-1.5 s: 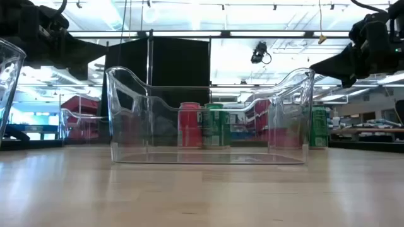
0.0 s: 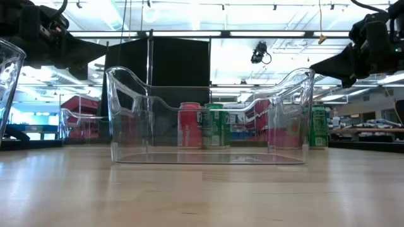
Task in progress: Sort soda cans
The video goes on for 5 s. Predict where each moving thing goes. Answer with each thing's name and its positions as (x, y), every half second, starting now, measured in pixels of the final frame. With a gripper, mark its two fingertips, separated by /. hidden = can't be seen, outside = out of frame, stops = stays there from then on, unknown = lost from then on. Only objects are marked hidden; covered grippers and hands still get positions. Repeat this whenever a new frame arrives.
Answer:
robot's left gripper: (108, 51)/(108, 51) (108, 45)/(108, 45) (107, 42)/(107, 42) (107, 42)/(107, 42) (108, 44)/(108, 44) (108, 57)/(108, 57) (108, 57)/(108, 57) (107, 64)/(107, 64) (107, 64)/(107, 64) (107, 64)/(107, 64) (108, 60)/(108, 60)
robot's right gripper: (309, 70)/(309, 70) (309, 50)/(309, 50) (318, 11)/(318, 12) outside/(295, 0) outside outside outside outside outside outside outside

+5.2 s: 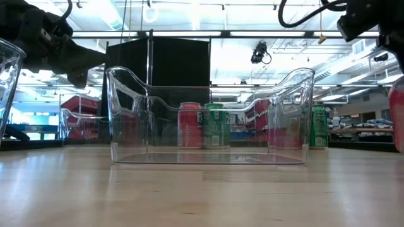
clear plastic bin: (210, 123) (210, 123) (210, 123) (210, 123) (210, 123) (210, 123) (210, 123) (210, 123) (210, 123) (213, 123) (220, 123)
red Fanta can: (401, 115) (402, 126) (402, 136) (402, 136) (402, 136) (399, 134) (343, 98) (291, 83) (239, 74) (249, 97) (255, 105)
robot's left gripper: (108, 59)/(108, 59) (108, 56)/(108, 56) (108, 52)/(108, 52) (108, 57)/(108, 57) (108, 57)/(108, 57) (109, 58)/(109, 58) (109, 59)/(109, 59) (109, 52)/(109, 52) stops
robot's right gripper: outside outside outside outside outside/(401, 134) outside/(396, 136) (322, 89)/(312, 90) (241, 22)/(247, 34) (234, 44)/(241, 60) (243, 68)/(251, 80) (251, 86)/(259, 97)

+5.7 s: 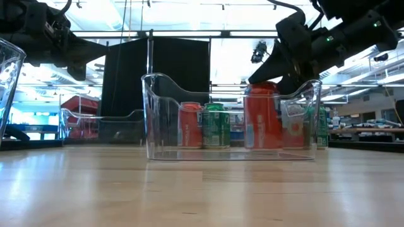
robot's left gripper: (109, 51)/(109, 50) (109, 51)/(109, 50) (109, 51)/(109, 51) (109, 51)/(109, 51) (109, 51)/(109, 51) (109, 51)/(109, 51) (109, 51)/(109, 51) (109, 51)/(109, 51) (109, 51)/(109, 51) (110, 61)/(110, 60) (114, 69)/(114, 69)
robot's right gripper: (250, 85)/(260, 100) (248, 87)/(259, 97) (253, 89)/(259, 97) (252, 87)/(257, 93) (254, 87)/(260, 94) (276, 39)/(271, 52) outside/(398, 19) outside outside outside outside

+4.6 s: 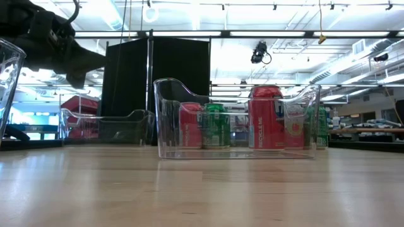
red Fanta can: hidden (377, 39) (278, 59) (278, 101) (276, 113) (283, 116) stops
robot's left gripper: (110, 63)/(110, 62) (115, 69)/(115, 69) (116, 62)/(116, 62) (115, 62)/(115, 61) (114, 63)/(114, 63) (114, 62)/(114, 62) (114, 62)/(114, 62) (118, 63)/(118, 63) (143, 64)/(143, 64) (174, 78)/(174, 78) (182, 87)/(184, 83)
robot's right gripper: outside outside/(362, 13) (282, 32)/(278, 46) (279, 79)/(276, 84) (276, 89)/(274, 91) (287, 89)/(284, 89) (253, 65)/(255, 69) (202, 81)/(203, 81) (206, 56)/(206, 56) (229, 54)/(229, 54) (231, 56)/(231, 56)

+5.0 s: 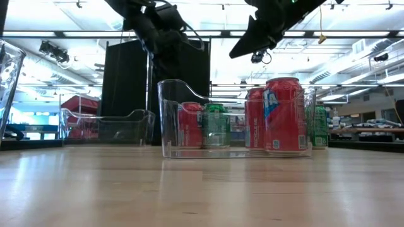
red Fanta can: (190, 125) (190, 125) (191, 125) (198, 125) (203, 125) (205, 125) (204, 125) (204, 125) (199, 125) (196, 125) (181, 124)
green Sprite can: (217, 126) (217, 126) (217, 126) (221, 126) (226, 126) (229, 126) (229, 126) (229, 126) (229, 126) (225, 126) (222, 132)
robot's left gripper: (182, 87)/(184, 83) (183, 93)/(188, 86) (187, 110)/(192, 106) (192, 112)/(197, 108) (190, 114)/(192, 112) (189, 102)/(191, 100) (188, 91)/(188, 91) (184, 87)/(185, 87) (184, 87)/(185, 87) (183, 88)/(183, 88) (182, 90)/(182, 86)
robot's right gripper: (231, 56)/(231, 56) (231, 57)/(231, 57) (231, 57)/(231, 57) (231, 57)/(231, 57) (230, 56)/(230, 56) (223, 58)/(224, 58) (213, 86)/(213, 86) (213, 104)/(213, 104) (207, 91)/(207, 91) (202, 107)/(202, 107) (197, 106)/(197, 106)

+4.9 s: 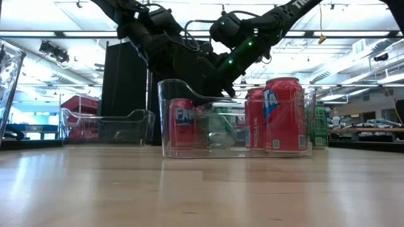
red Fanta can: (181, 124) (181, 124) (181, 124) (186, 124) (190, 125) (194, 125) (195, 125) (194, 125) (193, 125) (186, 125) (182, 125)
robot's left gripper: (181, 90)/(181, 87) (181, 92)/(182, 87) (177, 97)/(180, 90) (177, 109)/(181, 103) (184, 114)/(187, 110) (186, 109)/(188, 106) (184, 105)/(185, 102) (183, 93)/(185, 92) (177, 95)/(177, 94) (180, 96)/(184, 90) (178, 108)/(183, 105)
robot's right gripper: (194, 104)/(194, 104) (207, 95)/(207, 95) (213, 75)/(213, 75) (213, 75)/(213, 75) (213, 76)/(213, 76) (217, 85)/(217, 85) (210, 102)/(211, 103) (209, 110)/(210, 110) (209, 108)/(210, 108) (198, 118)/(198, 119) (195, 119)/(196, 120)

